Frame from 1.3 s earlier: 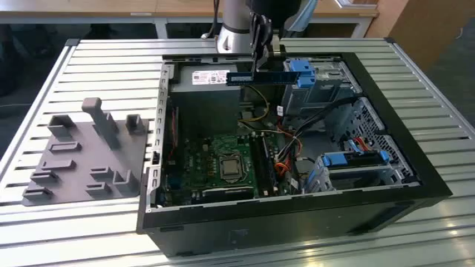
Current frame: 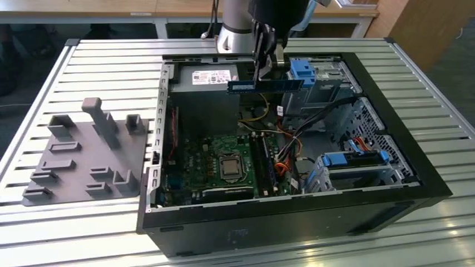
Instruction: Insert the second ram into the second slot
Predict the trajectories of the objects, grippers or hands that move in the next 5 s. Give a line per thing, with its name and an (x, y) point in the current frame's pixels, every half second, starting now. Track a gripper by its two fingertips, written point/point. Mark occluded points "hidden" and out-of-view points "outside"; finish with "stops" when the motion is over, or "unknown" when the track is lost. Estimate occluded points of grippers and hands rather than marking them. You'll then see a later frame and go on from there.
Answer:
blue RAM stick: (265, 86) (265, 88) (266, 90) (266, 92) (267, 93) (267, 94) (268, 95) (268, 96) (268, 97) stops

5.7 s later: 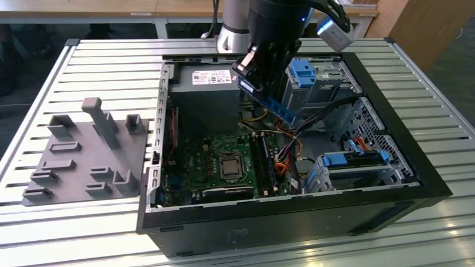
blue RAM stick: (268, 102) (267, 104) (267, 105) (267, 107) (267, 109) (267, 114) (267, 122) (267, 130) (267, 138) (266, 143) (266, 146)
gripper: (263, 96)/(261, 97) (263, 97)/(261, 98) (263, 98)/(261, 99) (263, 99)/(261, 99) (264, 99)/(262, 100) (264, 100)/(262, 101) (264, 101)/(262, 102) (264, 104)/(261, 104) (263, 107)/(261, 107) (263, 112)/(261, 112) (263, 117)/(261, 117)

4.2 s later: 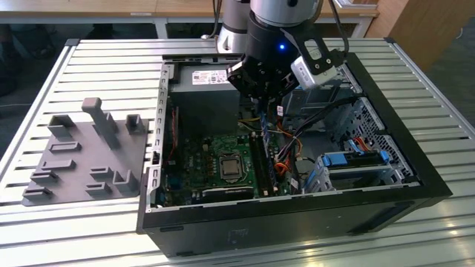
blue RAM stick: (266, 141) (266, 144) (266, 147) (266, 150) (266, 153) (266, 155) (266, 157) stops
gripper: (263, 109)/(261, 109) (264, 114)/(261, 114) (263, 118)/(261, 118) (263, 122)/(261, 122) (263, 125)/(261, 125) (263, 132)/(261, 132) (262, 134)/(260, 135) (262, 137)/(261, 137) (264, 140)/(262, 140) (263, 143)/(261, 143) (263, 145)/(261, 145)

